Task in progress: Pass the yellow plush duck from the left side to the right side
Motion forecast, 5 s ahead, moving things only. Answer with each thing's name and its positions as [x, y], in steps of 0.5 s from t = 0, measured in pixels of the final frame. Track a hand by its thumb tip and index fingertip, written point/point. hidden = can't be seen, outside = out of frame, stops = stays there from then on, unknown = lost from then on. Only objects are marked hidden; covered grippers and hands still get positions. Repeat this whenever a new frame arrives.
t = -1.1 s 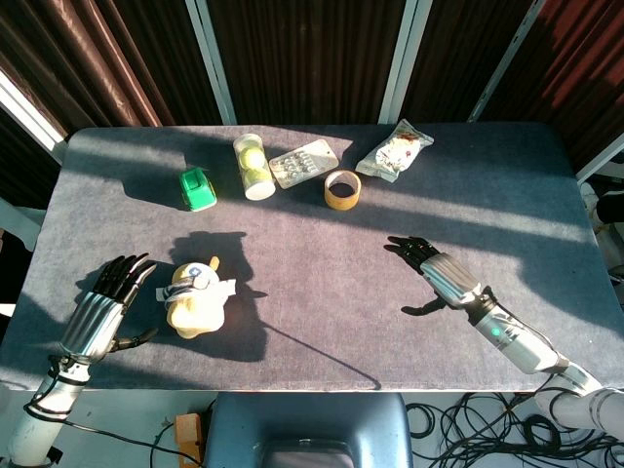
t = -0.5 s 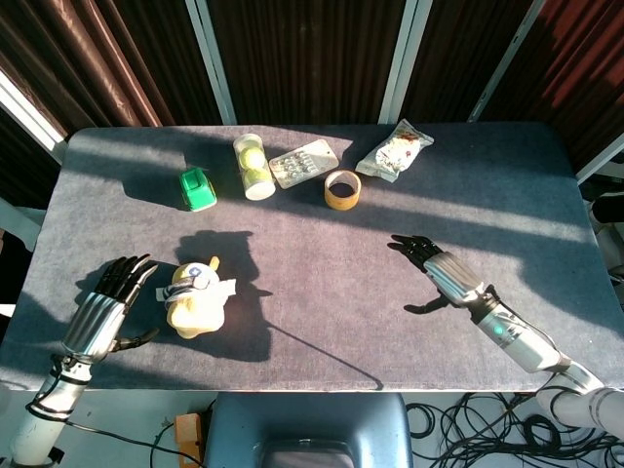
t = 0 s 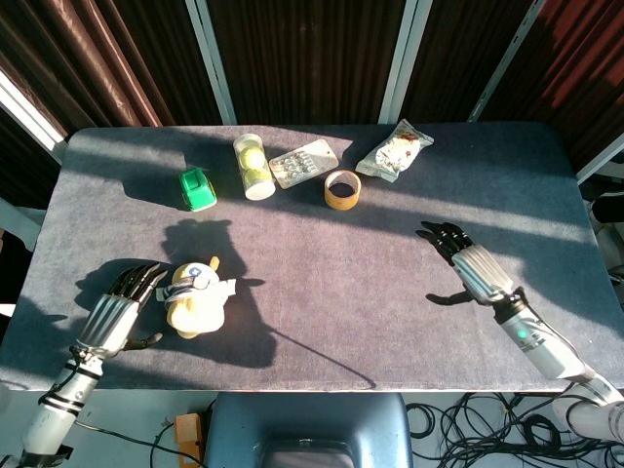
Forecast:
yellow plush duck: [196, 299] [196, 299] [195, 300] [201, 303] [204, 299] [229, 286] [269, 286] [286, 305] [279, 314] stops
left robot hand: [161, 334]/[168, 271] [182, 339]/[194, 275] [192, 339]/[204, 276] [204, 336]/[212, 288] [207, 326]/[212, 287] [232, 314]/[236, 275] [272, 317]/[279, 276] [285, 328]/[296, 277] [250, 318]/[263, 256] [158, 324]/[163, 264] [96, 354]/[89, 292]
right robot hand: [426, 296]/[416, 232] [464, 304]/[463, 239] [485, 324]/[487, 258] [488, 335]/[488, 269] [489, 340]/[488, 274] [495, 354]/[491, 288] [503, 364]/[498, 298] [507, 363]/[503, 295] [506, 361]/[502, 293] [477, 351]/[472, 282] [414, 336]/[401, 266]

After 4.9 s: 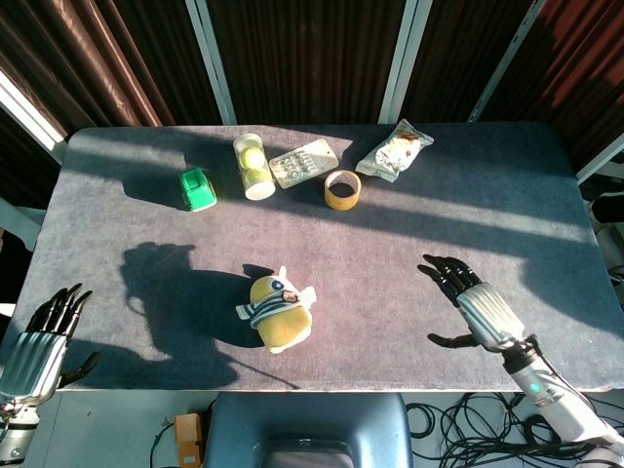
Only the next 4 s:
yellow plush duck: [280, 312] [280, 312] [280, 312] [278, 312] [291, 290] [341, 279] [398, 287] [423, 290] [423, 291]
left robot hand: [97, 353]/[92, 292] [88, 358]/[76, 295] [81, 361]/[67, 297] [82, 362]/[69, 298] [85, 363]/[75, 299] [91, 366]/[84, 301] [95, 366]/[90, 301] [92, 365]/[85, 301] [82, 363]/[71, 300]
right robot hand: [428, 336]/[418, 266] [356, 332]/[333, 268] [313, 334]/[282, 275] [298, 336]/[269, 283] [308, 312]/[286, 263] [358, 305]/[339, 252] [415, 317]/[398, 258] [460, 331]/[451, 266] [515, 345]/[530, 279]

